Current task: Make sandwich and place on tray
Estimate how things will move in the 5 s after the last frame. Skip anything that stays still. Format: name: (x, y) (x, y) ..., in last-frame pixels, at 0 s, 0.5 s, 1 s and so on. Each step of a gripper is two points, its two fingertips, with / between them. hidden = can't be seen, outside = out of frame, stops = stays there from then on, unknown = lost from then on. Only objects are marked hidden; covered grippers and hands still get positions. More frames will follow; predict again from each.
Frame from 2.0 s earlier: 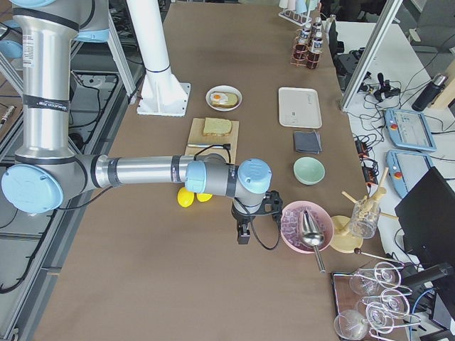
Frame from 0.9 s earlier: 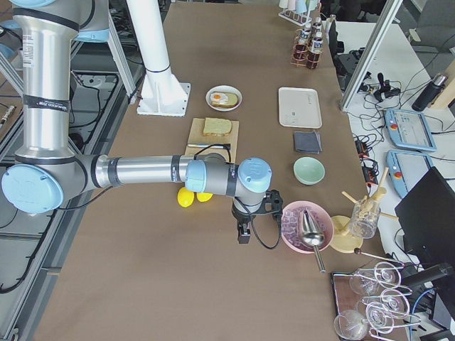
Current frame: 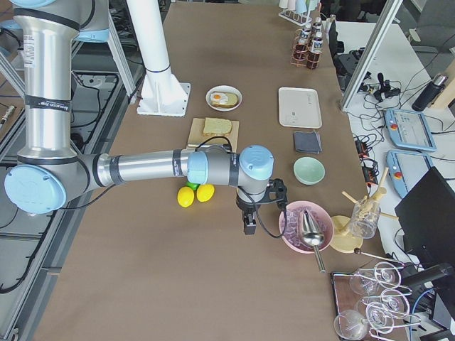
robot's left gripper: outside outside (269, 3)/(263, 7) (264, 18)/(260, 20) (258, 33)/(254, 35) (256, 40)/(252, 42) stops
robot's right gripper: (243, 207)/(246, 231) (255, 190)/(260, 213) (258, 170)/(261, 191) (249, 146)/(249, 164) (233, 131)/(231, 148) (224, 128)/(221, 142) (219, 129)/(218, 140) (217, 129)/(216, 140) (216, 129)/(215, 139) (217, 130)/(216, 133) (218, 128)/(218, 130)

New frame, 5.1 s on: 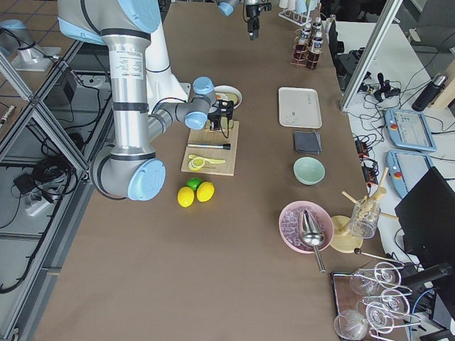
plain bread slice: (219, 124) (224, 113) (227, 103) (225, 100) (224, 96) stops
robot's left gripper: (256, 40)/(252, 42) (256, 40)/(252, 42) (256, 41)/(252, 43) (256, 41)/(252, 43) (256, 42)/(253, 44) (258, 43)/(254, 45) (258, 43)/(254, 45) (255, 46)/(253, 48) (247, 59)/(244, 61) (238, 70)/(235, 74) (230, 76)/(227, 80)
robot's right gripper: (218, 127)/(218, 129) (224, 118)/(224, 119) (227, 105)/(226, 106) (223, 95)/(223, 95) (222, 97)/(222, 98) (221, 99)/(221, 100) (227, 92)/(227, 104) (246, 105)/(244, 121) (256, 140)/(257, 157) (251, 183)/(254, 202) (232, 213)/(234, 238)

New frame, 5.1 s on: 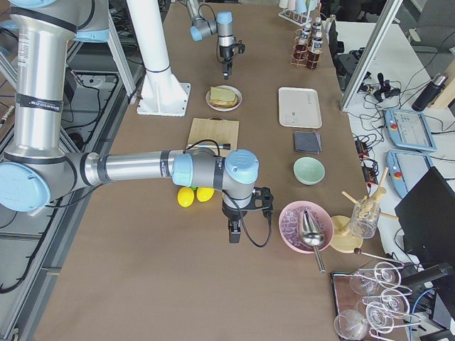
plain bread slice: (223, 94) (223, 94) (223, 94) (222, 94) (218, 94) (214, 93) (213, 93) (222, 88) (237, 83) (260, 86) (284, 90)
white round plate: (224, 98) (224, 98) (224, 98) (224, 98) (222, 98) (221, 97) (222, 98) (230, 93) (246, 87) (268, 90) (290, 93)
bread slice with fried egg: (224, 99) (224, 99) (224, 99) (224, 99) (222, 99) (220, 99) (220, 100) (229, 95) (245, 90) (267, 93) (290, 95)
robot's left gripper: (229, 77)/(226, 81) (224, 81)/(221, 86) (224, 84)/(221, 88) (223, 86)/(222, 88) (224, 88)/(222, 89) (223, 89)/(223, 89) (224, 89)/(224, 89) (232, 84)/(231, 84) (246, 76)/(246, 76) (269, 73)/(269, 73) (288, 79)/(288, 79)
robot's right gripper: (230, 215)/(232, 240) (225, 220)/(226, 245) (225, 220)/(225, 245) (225, 219)/(225, 245) (225, 219)/(225, 245) (225, 219)/(225, 245) (225, 220)/(225, 245) (224, 222)/(224, 247) (223, 225)/(223, 250) (223, 229)/(222, 255) (224, 230)/(223, 255)

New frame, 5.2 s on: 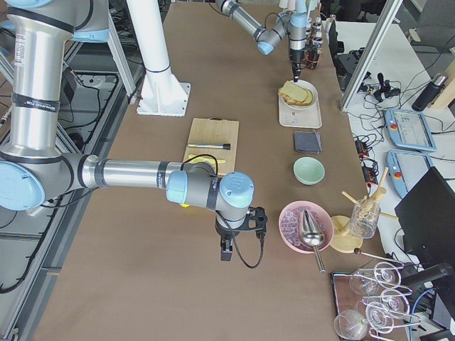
plain bread slice: (293, 92) (294, 96) (296, 100) (297, 102) stops
white round plate: (299, 94) (301, 99) (302, 103) (303, 106) stops
bread slice with fried egg: (299, 97) (300, 101) (301, 105) (302, 108) stops
robot's left gripper: (294, 84)/(294, 84) (301, 88)/(301, 88) (300, 91)/(300, 91) (298, 93)/(298, 93) (297, 88)/(299, 93) (290, 76)/(292, 81) (267, 57)/(267, 61) (255, 28)/(252, 33) (257, 5)/(251, 11) outside/(248, 2) outside/(245, 1)

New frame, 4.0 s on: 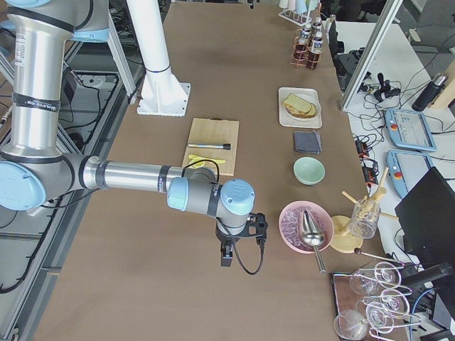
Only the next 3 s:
robot's left gripper: (257, 5)/(251, 11) outside/(248, 2) outside/(245, 1) stops

